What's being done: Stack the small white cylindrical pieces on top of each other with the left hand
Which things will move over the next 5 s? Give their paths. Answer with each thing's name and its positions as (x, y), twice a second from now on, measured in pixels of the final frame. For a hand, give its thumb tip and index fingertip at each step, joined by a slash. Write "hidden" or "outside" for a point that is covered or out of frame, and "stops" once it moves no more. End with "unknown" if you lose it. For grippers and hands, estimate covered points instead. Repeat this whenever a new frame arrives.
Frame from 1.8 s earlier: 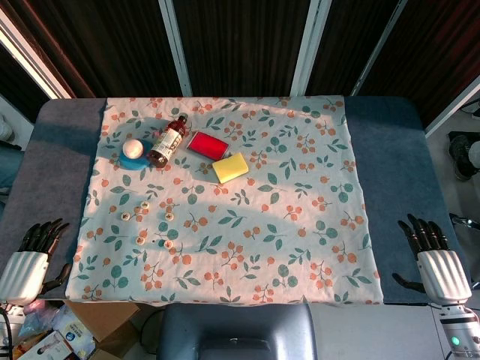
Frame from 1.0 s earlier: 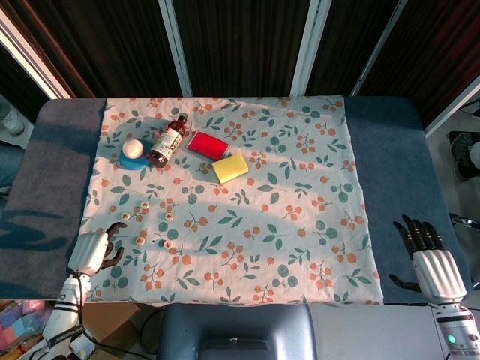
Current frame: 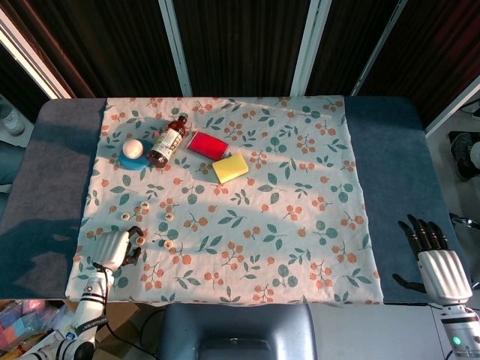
small white cylindrical piece with red character: (140, 241) (141, 241) (149, 240) (167, 242) stops
left robot hand: (139, 247)/(143, 236) (140, 247)/(143, 237) (148, 245)/(151, 235) (166, 248)/(169, 237) (168, 249)/(171, 237) (164, 248)/(168, 235) (152, 237)/(155, 222) (125, 218)/(126, 204) (126, 221)/(127, 209) stops

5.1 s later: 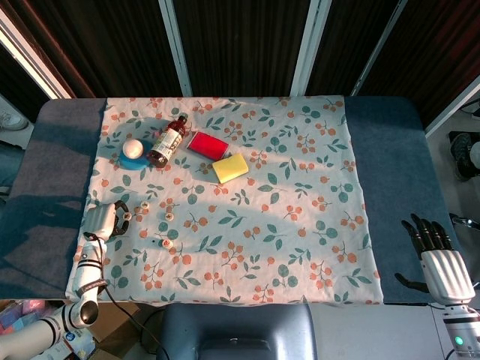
small white cylindrical piece with dark character: (127, 216) (150, 227) (163, 236) (166, 241) stops
left robot hand: (127, 221)/(127, 211) (149, 232)/(151, 222) (161, 241)/(163, 230) (164, 246)/(167, 235) (163, 247)/(166, 237) (163, 247)/(166, 236) (155, 234)/(159, 222) (143, 212)/(145, 199) stops

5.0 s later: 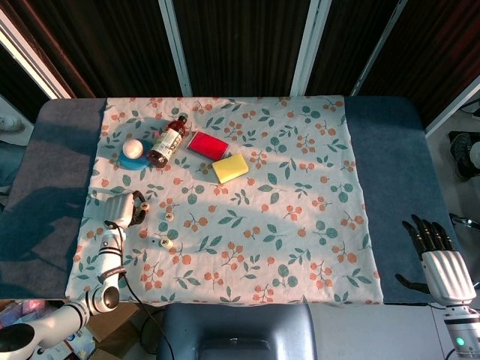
small white cylindrical piece with dark character: (145, 206) (153, 211) (157, 230) (161, 241) stops
left robot hand: (143, 211)/(144, 201) (151, 216)/(153, 205) (155, 236)/(158, 225) (158, 247)/(161, 236) (161, 245)/(163, 233) (161, 246)/(163, 236) (161, 246)/(164, 236) (158, 238)/(161, 226) (156, 218)/(159, 206) (166, 220)/(168, 209) (168, 221)/(169, 211)

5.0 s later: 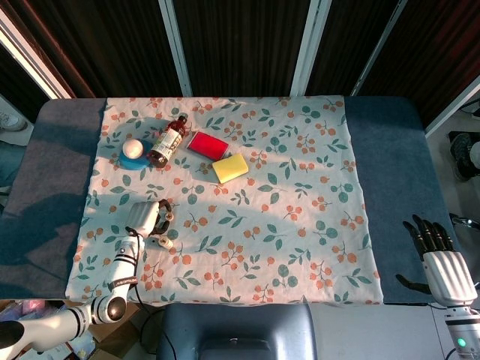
small white cylindrical piece with dark character: (169, 217) (169, 217) (169, 218) (170, 218) (166, 235) (161, 240) stops
left robot hand: (168, 221)/(169, 211) (168, 221)/(169, 211) (169, 222)/(169, 212) (168, 223)/(170, 214) (164, 240)/(167, 229) (158, 246)/(161, 235) (160, 245)/(163, 234) (160, 245)/(163, 234) (160, 245)/(163, 233) (155, 245)/(160, 232) (152, 249)/(157, 235)

